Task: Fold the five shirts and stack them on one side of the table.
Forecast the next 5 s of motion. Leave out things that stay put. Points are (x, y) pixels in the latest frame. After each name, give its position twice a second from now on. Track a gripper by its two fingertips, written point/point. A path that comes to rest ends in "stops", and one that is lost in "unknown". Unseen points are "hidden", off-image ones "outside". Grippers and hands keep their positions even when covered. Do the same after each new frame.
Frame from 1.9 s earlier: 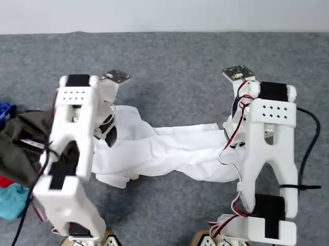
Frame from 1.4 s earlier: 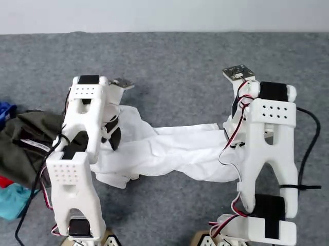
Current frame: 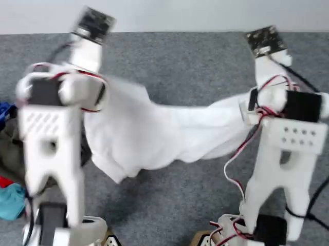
white printed T-shirt: (159, 130) (147, 77) (149, 101) (157, 109) (161, 118) (165, 127) (169, 137) (170, 132) (171, 127) (172, 128) (174, 142)
left gripper: (93, 86)/(88, 85) (35, 3)/(27, 2) (29, 32)/(22, 28) (40, 44)/(33, 39) (56, 46)/(51, 42) (73, 49)/(68, 45) (89, 51)/(85, 49) (98, 57)/(93, 55) (106, 63)/(102, 60) (114, 79)/(110, 76) (121, 121)/(117, 118)
right gripper: (250, 109)/(254, 108) (266, 77)/(272, 77) (285, 68)/(291, 68) (297, 90)/(303, 90) (283, 99)/(289, 99) (269, 109)/(274, 108) (255, 119)/(260, 117) (251, 107)/(256, 106) (248, 95)/(252, 94) (245, 94)/(249, 92) (246, 126)/(251, 124)

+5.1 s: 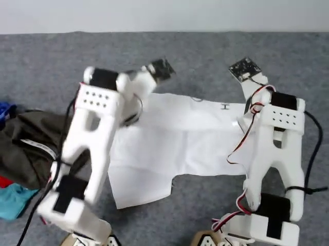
white printed T-shirt: (174, 143) (177, 151) stops
left gripper: (123, 129)/(119, 126) (117, 171)/(114, 168) (118, 183)/(110, 173) (111, 181)/(101, 169) (61, 170)/(49, 166) (14, 177)/(3, 180) outside outside outside outside outside
right gripper: (247, 132)/(251, 130) (257, 155)/(261, 154) (261, 160)/(270, 155) (264, 163)/(276, 155) (224, 156)/(235, 148) (169, 168)/(177, 158) (140, 184)/(145, 174) (130, 197)/(134, 186) (126, 197)/(129, 187) (122, 190)/(124, 185) (118, 201)/(120, 196)

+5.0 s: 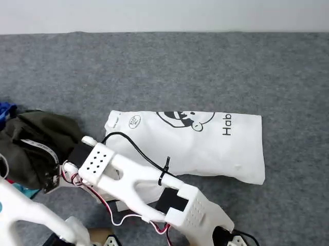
left gripper: outside outside (11, 191)/(2, 196) (11, 191)/(2, 196) (11, 191)/(2, 196) (13, 191)/(3, 196) (17, 191)/(6, 197) (22, 192)/(10, 197) (25, 195)/(13, 200) stops
right gripper: (118, 201)/(120, 196) (121, 182)/(125, 173) (159, 192)/(163, 180) (174, 180)/(180, 169) (182, 163)/(191, 154) (198, 149)/(209, 143) (225, 140)/(238, 138) (252, 131)/(267, 133) (252, 133)/(265, 135) (257, 128)/(261, 128) (257, 126)/(261, 127)

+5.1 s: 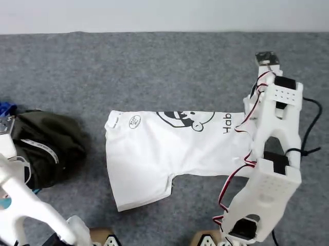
left gripper: (25, 195)/(13, 200) (25, 195)/(13, 200) (25, 195)/(13, 200) (26, 195)/(14, 201) (31, 198)/(19, 203) (27, 198)/(15, 203) (12, 198)/(2, 203) outside (15, 214)/(7, 222) stops
right gripper: (257, 126)/(261, 127) (245, 132)/(258, 132) (250, 131)/(265, 133) (250, 134)/(261, 135) (256, 126)/(262, 127) (249, 128)/(264, 128) (226, 136)/(240, 132) (170, 185)/(178, 175) (147, 209)/(150, 196) (145, 208)/(147, 199) (143, 196)/(144, 192)

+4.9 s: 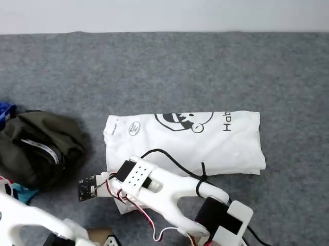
white printed T-shirt: (178, 152) (182, 147) (184, 144) (184, 143) (184, 143) (184, 143) (184, 143) (184, 143) (184, 143) (184, 143) (189, 144)
left gripper: (15, 214)/(7, 222) (15, 214)/(7, 222) (15, 214)/(7, 222) (15, 214)/(7, 222) (15, 214)/(7, 222) (15, 214)/(7, 222) (17, 214)/(8, 222) (25, 213)/(12, 222) (31, 211)/(16, 220) (38, 206)/(22, 215) (38, 206)/(22, 215)
right gripper: (143, 202)/(144, 198) (142, 172)/(144, 168) (141, 151)/(143, 147) (153, 139)/(157, 130) (138, 146)/(144, 136) (148, 150)/(154, 139) (145, 140)/(152, 129) (195, 124)/(208, 118) (238, 135)/(254, 135) (238, 144)/(261, 145) (242, 146)/(262, 147)

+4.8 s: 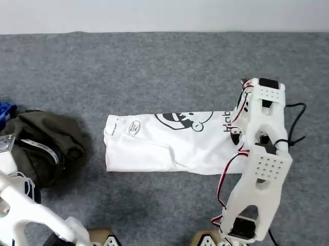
white printed T-shirt: (184, 143) (196, 145) (208, 147) (201, 147) (183, 145) (175, 144) (172, 143) stops
right gripper: (236, 145)/(259, 146) (252, 147)/(267, 149) (269, 150)/(276, 152) (246, 147)/(250, 147) (198, 140)/(202, 139) (168, 142)/(172, 139) (152, 140)/(156, 133) (156, 129)/(164, 120) (183, 130)/(194, 123) (172, 142)/(181, 135) (146, 151)/(154, 140)

